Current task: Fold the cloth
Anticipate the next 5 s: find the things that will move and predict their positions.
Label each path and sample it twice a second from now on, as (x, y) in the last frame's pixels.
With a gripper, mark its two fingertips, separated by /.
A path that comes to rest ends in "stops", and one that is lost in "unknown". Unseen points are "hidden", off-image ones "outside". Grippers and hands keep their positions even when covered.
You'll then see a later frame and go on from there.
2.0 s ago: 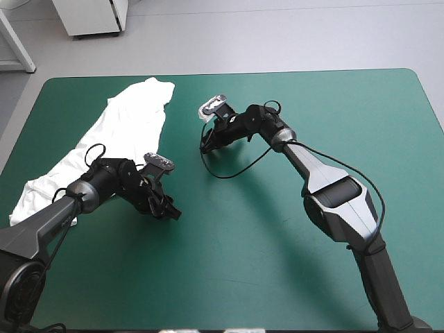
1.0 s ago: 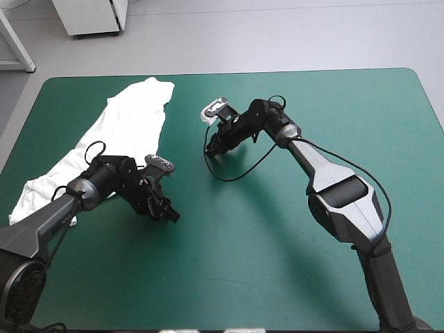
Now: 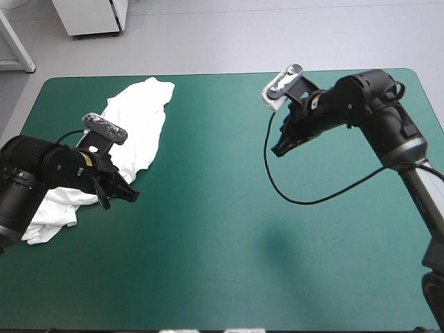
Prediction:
white cloth shirt: (103, 161) (103, 161) (103, 161) (103, 161) (104, 161) (141, 155) (205, 168) (241, 183) stops
left gripper: (123, 180)/(124, 178) (118, 150)/(120, 144) (117, 136)/(119, 127) (120, 135)/(121, 127) (117, 143)/(118, 139) (157, 151)/(159, 149) (223, 173)/(225, 171) (257, 188)/(261, 183) (234, 181)/(247, 167) (173, 189)/(184, 173) (143, 198)/(153, 182)
right gripper: (284, 135)/(282, 133) (316, 143)/(315, 140) (338, 158)/(337, 155) (344, 169)/(343, 166) (344, 169)/(343, 166) (346, 170)/(345, 166) (347, 170)/(345, 166) (346, 170)/(344, 166) (341, 169)/(340, 165) (338, 169)/(337, 165) (335, 174)/(330, 163)

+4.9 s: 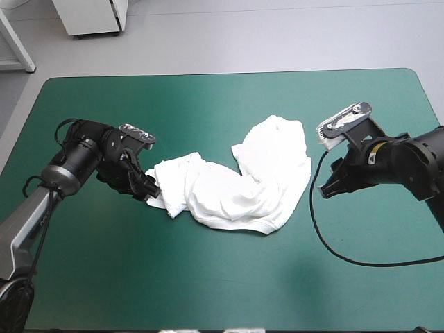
white cloth shirt: (242, 183) (242, 183) (242, 183) (242, 183) (242, 183) (242, 183) (245, 181) (240, 148) (218, 166) (204, 188) (212, 187)
left gripper: (142, 198)/(152, 182) (149, 198)/(157, 184) (151, 196)/(155, 191) (151, 196)/(153, 194) (153, 198)/(155, 196) (152, 198)/(154, 195) (140, 180)/(142, 177) (106, 115)/(106, 111) (45, 86)/(45, 81) (32, 83)/(32, 78) (111, 99)/(111, 95)
right gripper: (336, 172)/(333, 164) (331, 180)/(321, 160) (318, 174)/(308, 156) (317, 177)/(308, 160) (297, 170)/(292, 163) (294, 168)/(292, 165) (310, 157)/(308, 154) (341, 88)/(341, 84) (385, 66)/(386, 60) (377, 85)/(379, 79) (337, 114)/(336, 110)

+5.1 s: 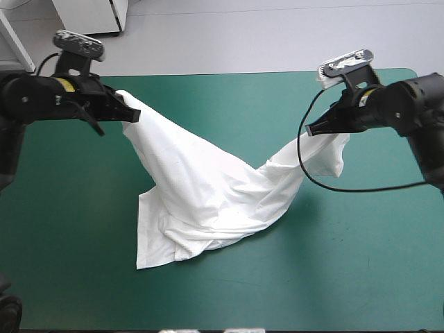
left gripper: (123, 101)/(123, 98) (141, 111)/(142, 108) (160, 120)/(161, 117) (154, 124)/(157, 117) (131, 130)/(140, 110) (125, 192)/(135, 173) (140, 203)/(148, 186) (141, 202)/(147, 190) (142, 201)/(145, 195) (142, 200)/(144, 198) (140, 195)/(142, 192)
right gripper: (331, 118)/(330, 114) (322, 123)/(321, 120) (313, 128)/(312, 125) (322, 126)/(318, 114) (355, 122)/(348, 101) (368, 167)/(357, 145) (359, 201)/(347, 180) (345, 188)/(335, 172) (331, 175)/(324, 165) (319, 166)/(315, 160) (317, 163)/(315, 160)

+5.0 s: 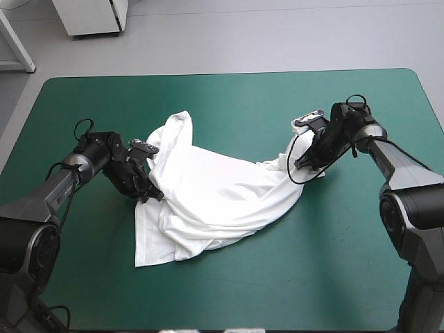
white cloth shirt: (217, 192) (220, 164) (222, 138) (223, 169) (225, 195) (229, 203) (234, 204) (234, 197) stops
left gripper: (142, 200)/(144, 198) (114, 141)/(114, 137) (84, 84)/(84, 79) (35, 95)/(34, 89) (40, 135)/(38, 130) (81, 152)/(80, 147) (127, 146)/(128, 143) (145, 138)/(148, 133) (150, 135)/(157, 128) (132, 133)/(141, 114) (115, 210)/(125, 189)
right gripper: (314, 167)/(312, 164) (345, 121)/(344, 118) (377, 77)/(376, 73) (426, 85)/(425, 79) (427, 131)/(428, 126) (388, 150)/(388, 146) (339, 140)/(338, 137) (321, 135)/(318, 130) (322, 135)/(317, 126) (337, 129)/(330, 109) (353, 171)/(345, 148)

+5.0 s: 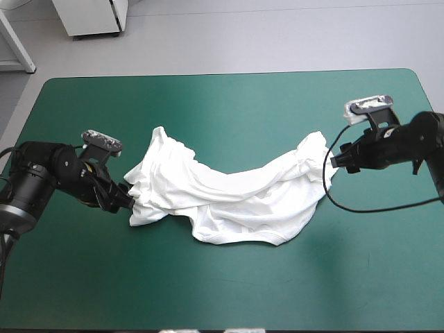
white cloth shirt: (233, 194) (233, 194) (233, 194) (233, 194) (233, 194) (233, 193) (231, 188) (229, 169) (230, 108) (231, 190) (228, 205)
left gripper: (115, 210)/(125, 189) (129, 224)/(139, 206) (133, 223)/(138, 214) (135, 223)/(137, 220) (135, 223)/(137, 220) (135, 223)/(137, 220) (132, 211)/(133, 208) (116, 161)/(117, 158) (24, 72)/(23, 67) outside outside
right gripper: (353, 171)/(345, 148) (357, 188)/(348, 165) (345, 195)/(335, 173) (334, 199)/(323, 179) (325, 200)/(315, 183) (315, 199)/(312, 194) (315, 179)/(313, 176) (328, 118)/(327, 115) (422, 25)/(421, 20) outside outside

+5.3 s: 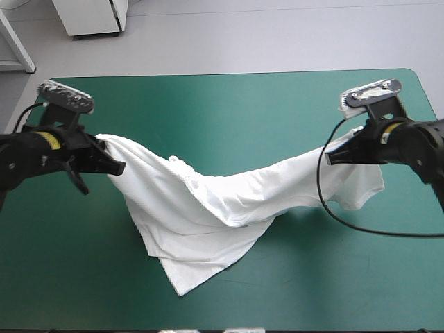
white cloth shirt: (226, 201) (223, 194) (222, 185) (221, 179) stops
left gripper: (105, 146)/(105, 142) (135, 121)/(135, 117) (137, 128)/(139, 123) (140, 143)/(145, 131) (149, 188)/(161, 166) (163, 256)/(180, 237) (177, 285)/(193, 273) (181, 278)/(190, 272) (185, 272)/(188, 271) stops
right gripper: (357, 137)/(356, 133) (332, 124)/(331, 120) (325, 124)/(324, 119) (336, 122)/(332, 110) (366, 136)/(359, 115) (376, 168)/(368, 145) (371, 166)/(363, 143) (358, 157)/(351, 137) (346, 149)/(339, 131) (341, 156)/(336, 144) (338, 160)/(336, 157)

